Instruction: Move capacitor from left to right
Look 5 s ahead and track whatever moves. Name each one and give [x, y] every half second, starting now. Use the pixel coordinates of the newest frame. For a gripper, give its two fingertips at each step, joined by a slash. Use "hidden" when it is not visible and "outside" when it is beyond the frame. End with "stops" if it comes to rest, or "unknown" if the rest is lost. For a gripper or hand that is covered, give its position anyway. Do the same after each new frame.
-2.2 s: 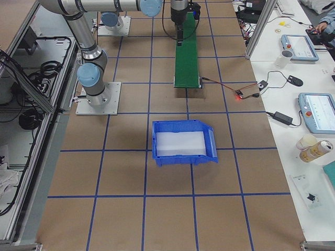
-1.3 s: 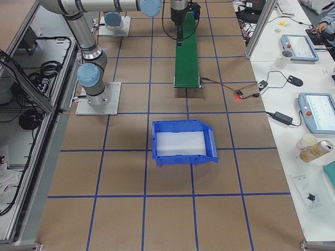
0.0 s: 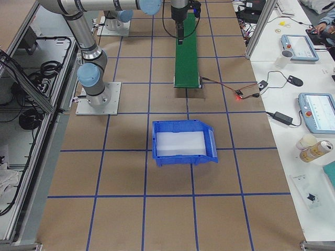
black robot gripper: [180, 44]/[180, 42] [180, 44]/[180, 41] [181, 44]/[181, 41] [181, 43]/[181, 41] [182, 43]/[182, 40] [182, 43]/[182, 40] [181, 43]/[181, 40] [182, 47]/[182, 45] [184, 53]/[184, 50] [186, 58]/[186, 56] [193, 66]/[193, 64]

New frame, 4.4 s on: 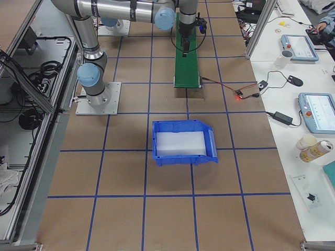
black robot gripper: [185, 57]/[185, 54] [192, 65]/[192, 62] [196, 72]/[196, 69] [193, 76]/[193, 73] [189, 81]/[189, 77] [189, 80]/[189, 77] stops

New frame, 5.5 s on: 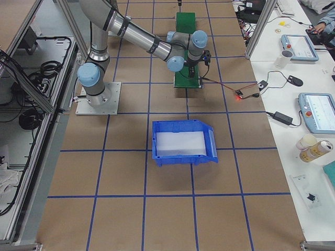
small dark capacitor: hidden hidden hidden [192, 77] [196, 90] [199, 108] [192, 137] [187, 143] [185, 145] stops
black robot gripper: [192, 77]/[192, 74] [192, 77]/[192, 74] [192, 77]/[192, 74] [193, 78]/[193, 75] [197, 93]/[196, 89] [201, 111]/[200, 107] [194, 140]/[192, 136] [189, 145]/[187, 142] [188, 123]/[187, 119] [189, 85]/[188, 82] [185, 51]/[184, 49]

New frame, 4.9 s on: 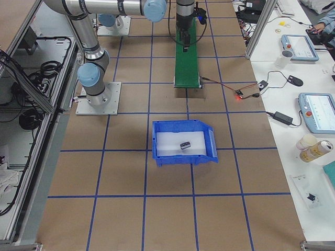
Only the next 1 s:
black robot gripper: [186, 52]/[185, 50] [184, 47]/[183, 45] [182, 43]/[181, 41]

